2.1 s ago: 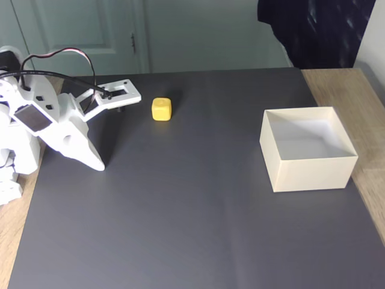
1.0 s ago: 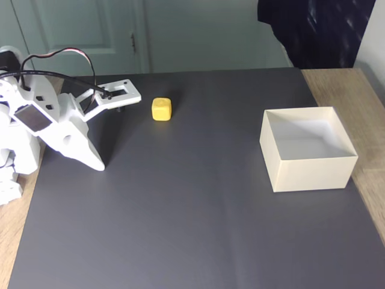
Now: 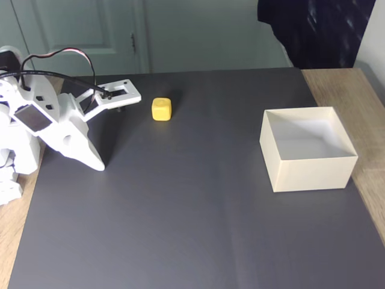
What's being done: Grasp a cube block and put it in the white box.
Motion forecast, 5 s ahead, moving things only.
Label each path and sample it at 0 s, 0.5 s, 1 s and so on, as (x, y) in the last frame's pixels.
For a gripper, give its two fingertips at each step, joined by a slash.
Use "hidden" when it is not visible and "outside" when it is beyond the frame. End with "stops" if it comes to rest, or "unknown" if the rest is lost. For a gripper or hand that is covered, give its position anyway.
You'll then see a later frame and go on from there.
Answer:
yellow cube: (161, 109) (161, 109) (161, 109) (161, 109) (161, 109) (161, 109) (161, 109) (161, 109) (164, 111) (166, 113) (172, 115)
gripper: (112, 168)/(112, 167) (112, 168)/(112, 167) (111, 168)/(112, 167) (114, 167)/(114, 167) (133, 137)/(133, 137) (166, 90)/(166, 90) (169, 110)/(174, 99) (190, 117)/(204, 90) (186, 116)/(196, 92) (187, 120)/(196, 100) (190, 121)/(195, 110)

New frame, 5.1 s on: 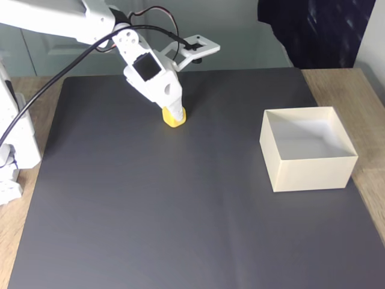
yellow cube: (174, 115) (179, 110) (199, 64) (239, 48) (279, 52) (312, 85) (319, 109) (315, 141) (308, 152) (302, 157) (297, 161)
gripper: (190, 121)/(194, 111) (196, 112)/(200, 103) (219, 60)/(222, 49) (258, 32)/(261, 17) (294, 58)/(299, 42) (333, 92)/(339, 78) (339, 117)/(345, 104) (347, 116)/(355, 98) (343, 120)/(353, 99) (299, 88)/(299, 87) (235, 81)/(235, 81)

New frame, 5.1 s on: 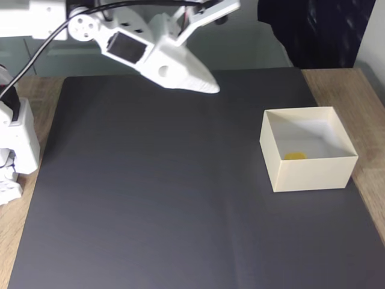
gripper: (225, 84)/(225, 84) (189, 107)/(189, 107) (170, 115)/(170, 115) (164, 105)/(164, 105) (160, 110)/(160, 110) (145, 136)/(145, 136) (124, 157)/(124, 156) (116, 164)/(116, 164) (109, 170)/(109, 170) stops

